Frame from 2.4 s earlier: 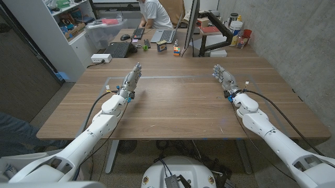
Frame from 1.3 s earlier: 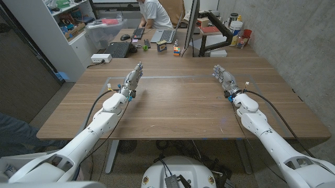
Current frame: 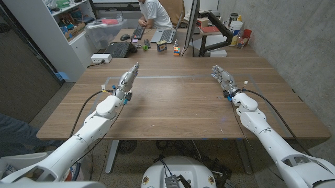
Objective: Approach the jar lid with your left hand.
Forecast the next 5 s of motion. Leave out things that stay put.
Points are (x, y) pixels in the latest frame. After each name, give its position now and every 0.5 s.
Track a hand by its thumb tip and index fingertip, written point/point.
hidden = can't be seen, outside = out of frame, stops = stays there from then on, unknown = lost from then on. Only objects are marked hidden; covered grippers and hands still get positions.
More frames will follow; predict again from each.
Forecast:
left robot hand: (138, 66)/(138, 63) (135, 66)/(135, 63) (131, 66)/(132, 64) (129, 67)/(130, 64) (127, 67)/(128, 64) (126, 67)/(127, 64) (125, 66)/(124, 64) (124, 65)/(120, 64) (124, 65)/(118, 63) (125, 65)/(119, 62) (126, 67)/(119, 62)

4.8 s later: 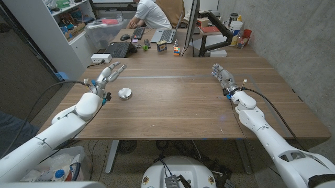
left robot hand: (126, 66)/(119, 62) (126, 68)/(119, 63) (125, 70)/(118, 63) (125, 71)/(117, 63) (125, 73)/(116, 64) (125, 75)/(117, 66) (127, 78)/(119, 68) (129, 80)/(121, 70) (130, 83)/(123, 73) (132, 85)/(125, 76) (133, 88)/(126, 78)

